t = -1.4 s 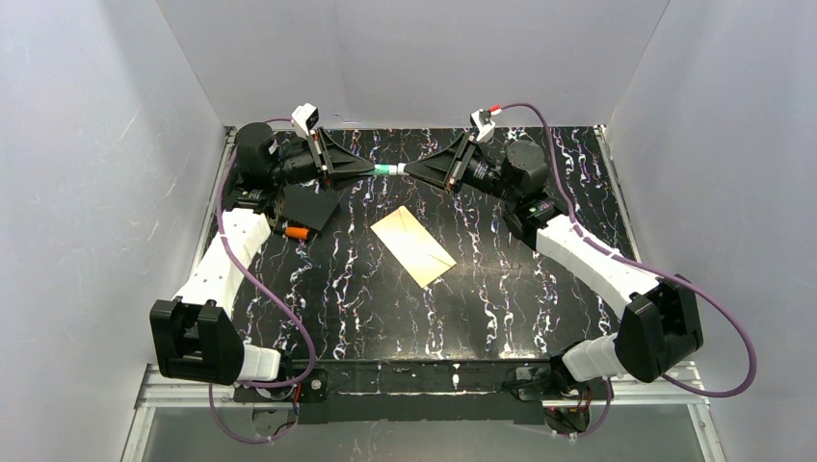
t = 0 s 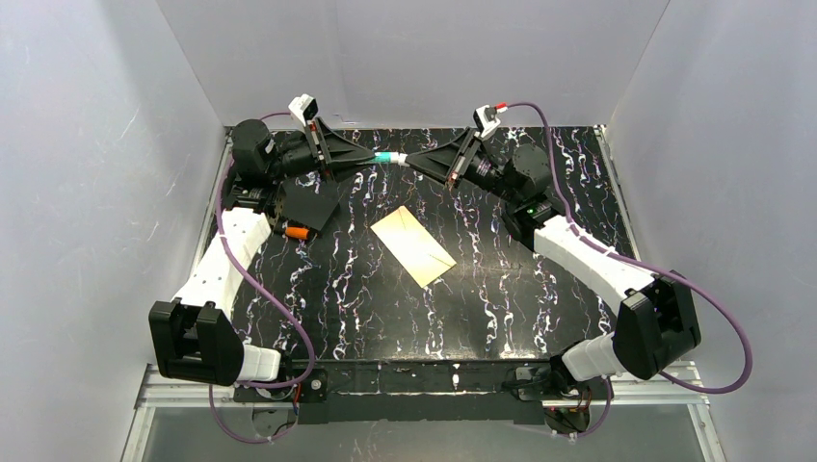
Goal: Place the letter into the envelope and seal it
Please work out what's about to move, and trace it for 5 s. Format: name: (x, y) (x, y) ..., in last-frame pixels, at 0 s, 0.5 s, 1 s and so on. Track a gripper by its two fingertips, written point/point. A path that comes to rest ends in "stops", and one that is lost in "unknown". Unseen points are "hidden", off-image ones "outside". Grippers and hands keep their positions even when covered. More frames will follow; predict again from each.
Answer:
green and white glue stick: (391, 157) (393, 155) (391, 160) (393, 162) (396, 164) (392, 175) (386, 184) (384, 189) hidden hidden hidden
robot's left gripper: (376, 159)/(376, 154) (379, 155)/(378, 150) (381, 158)/(380, 154) (382, 165)/(381, 161) (417, 161)/(418, 157) (423, 174)/(424, 170) (406, 178)/(406, 174) (405, 181)/(405, 175) stops
robot's right gripper: (407, 158)/(407, 160) (409, 153)/(409, 155) (406, 155)/(406, 157) (400, 164)/(400, 166) (392, 180)/(393, 182) (394, 190)/(395, 192) (412, 171)/(425, 182) (407, 168)/(426, 172) (389, 175)/(408, 163) (375, 190)/(395, 178) (368, 196)/(391, 181)

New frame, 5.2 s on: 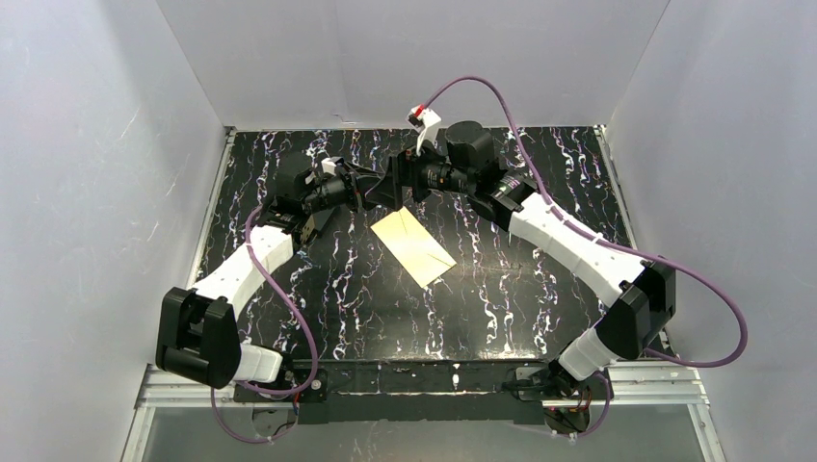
green and white glue stick: hidden hidden hidden hidden hidden (366, 202) (351, 214) (346, 230) (347, 248) stops
robot's left gripper: (401, 185)/(400, 178) (400, 186)/(399, 179) (398, 189)/(397, 182) (394, 197)/(391, 175) (392, 192)/(391, 184) (391, 192)/(390, 186) (375, 205)/(376, 200) (344, 244)/(349, 242) (340, 248)/(345, 247) (341, 250)/(355, 249) (332, 240)/(367, 237)
robot's right gripper: (366, 195)/(390, 181) (367, 193)/(388, 181) (367, 195)/(388, 184) (371, 195)/(391, 187) (368, 193)/(385, 186) (368, 195)/(388, 187) (390, 184)/(415, 181) (413, 205)/(442, 210) (417, 209)/(447, 214) (418, 208)/(446, 214) (414, 194)/(444, 201)

